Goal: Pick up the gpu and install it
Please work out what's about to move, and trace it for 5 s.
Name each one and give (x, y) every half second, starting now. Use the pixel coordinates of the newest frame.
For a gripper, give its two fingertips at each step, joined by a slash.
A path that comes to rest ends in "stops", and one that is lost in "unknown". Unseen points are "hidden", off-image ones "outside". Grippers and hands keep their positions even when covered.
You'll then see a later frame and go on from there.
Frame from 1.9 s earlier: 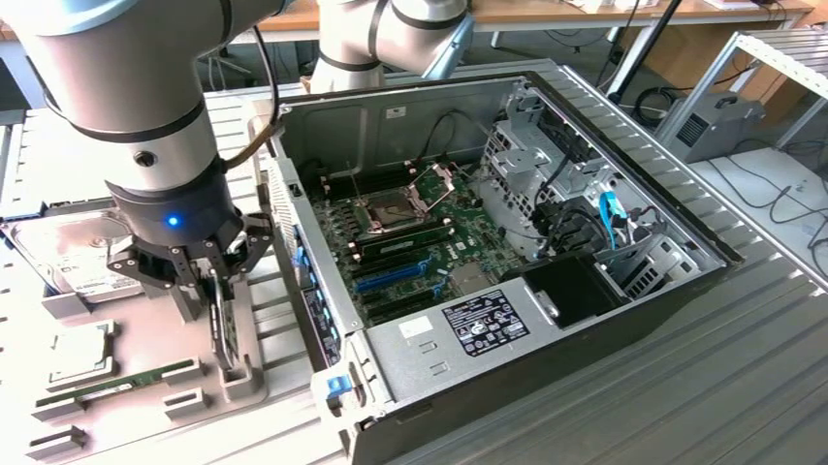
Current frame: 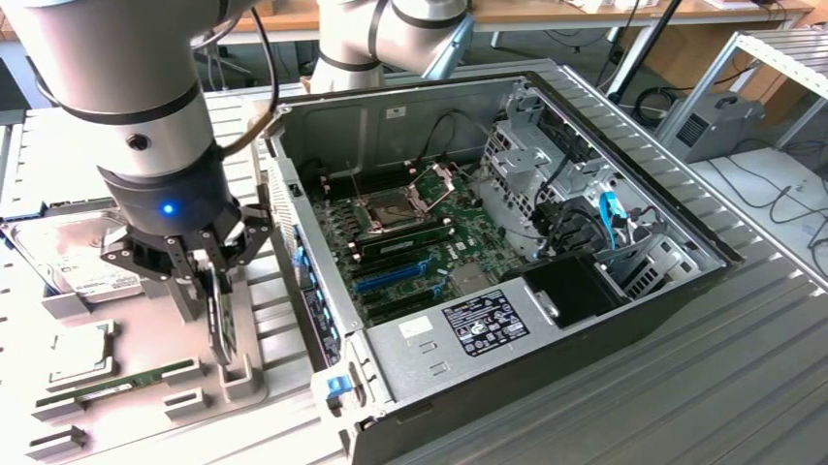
graphics card: (220, 313) (219, 311) (219, 310) (217, 306) (215, 302) (213, 297) (210, 291) (204, 277) (198, 264) (191, 243) (188, 233)
gripper: (226, 287)/(209, 291) (226, 285)/(208, 289) (225, 283)/(207, 287) (225, 281)/(206, 285) (224, 280)/(206, 284) (222, 275)/(204, 279) (218, 263)/(199, 267) (213, 248)/(193, 252) (206, 229)/(185, 233) (197, 201)/(173, 205) (195, 196)/(171, 200)

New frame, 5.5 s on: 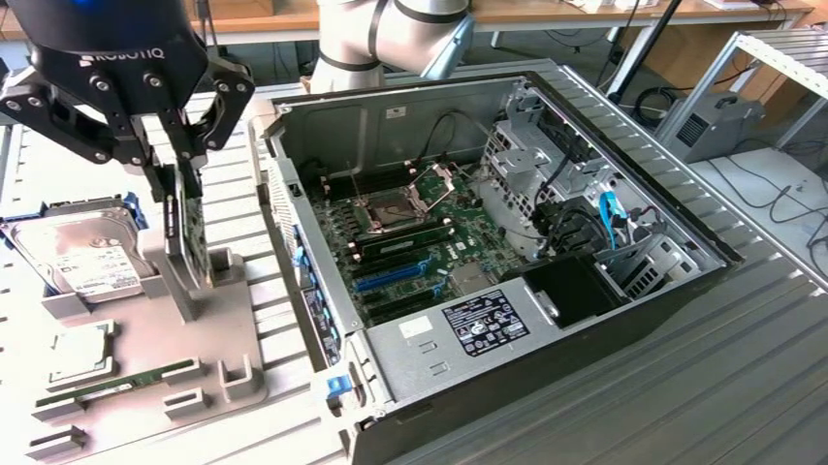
graphics card: (186, 229) (184, 224) (182, 219) (179, 215) (178, 209) (176, 205) (174, 201) (173, 196) (171, 192) (169, 186) (167, 181)
gripper: (194, 192)/(170, 196) (192, 188)/(168, 192) (191, 183)/(166, 187) (189, 179)/(164, 182) (187, 174)/(162, 177) (186, 169)/(160, 172) (184, 165)/(158, 168) (182, 159)/(156, 163) (181, 154)/(154, 158) (179, 150)/(152, 153) (177, 144)/(150, 148)

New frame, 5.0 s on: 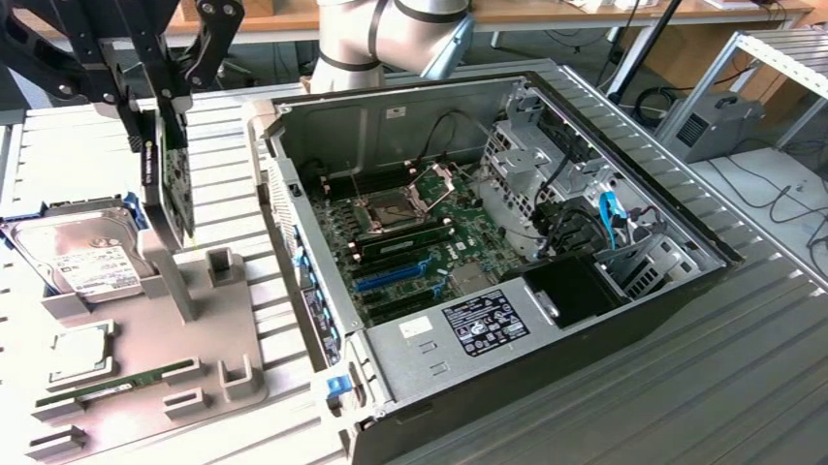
graphics card: (167, 181) (165, 174) (162, 167) (160, 160) (158, 152) (156, 147) (153, 141) (150, 136) (148, 129) (145, 123) (143, 116)
gripper: (177, 144)/(150, 148) (176, 139)/(148, 142) (174, 134)/(146, 137) (171, 126)/(142, 129) (169, 120)/(140, 123) (167, 113)/(137, 116) (165, 107)/(135, 109) (162, 100)/(132, 103) (160, 93)/(129, 95) (158, 86)/(126, 89) (155, 80)/(124, 83)

